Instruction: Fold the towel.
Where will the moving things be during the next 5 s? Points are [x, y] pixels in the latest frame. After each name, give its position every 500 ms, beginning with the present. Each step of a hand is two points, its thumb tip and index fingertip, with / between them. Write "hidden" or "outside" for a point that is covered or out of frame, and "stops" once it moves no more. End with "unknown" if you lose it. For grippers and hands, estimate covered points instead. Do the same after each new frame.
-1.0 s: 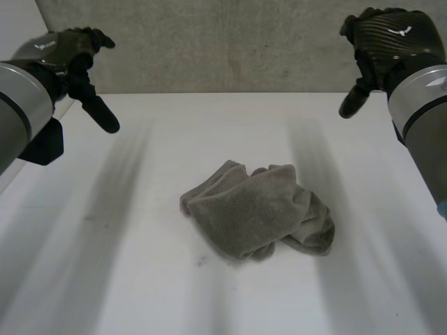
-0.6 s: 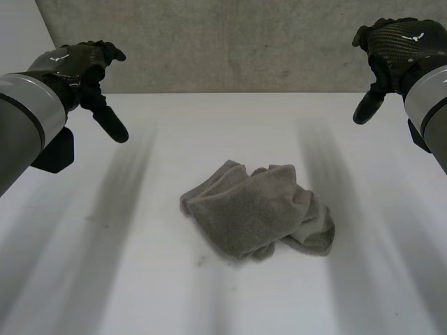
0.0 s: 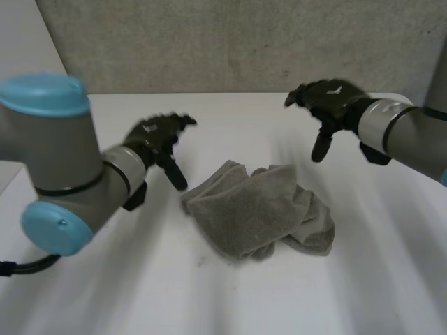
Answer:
grey towel: [257, 211] [264, 202] [225, 100] [229, 138] [232, 177] [240, 181] [249, 161] [251, 143] [242, 132] [231, 148] [220, 164]
left robot hand: [182, 186]/[194, 123] [191, 176]/[199, 163] [150, 96]/[156, 84] [149, 132]/[158, 103] [148, 168]/[161, 122] [138, 173]/[151, 128] [122, 155]/[134, 124] [118, 122]/[128, 103] [130, 87]/[136, 77] [125, 145]/[132, 133] [120, 204]/[128, 188]
right robot hand: [316, 158]/[286, 104] [292, 158]/[279, 144] [316, 103]/[303, 89] [319, 168]/[299, 147] [322, 232]/[295, 205] [341, 212]/[315, 186] [372, 135]/[352, 116] [374, 76]/[360, 62] [339, 64]/[328, 49] [331, 131]/[317, 107] [323, 198]/[307, 165]

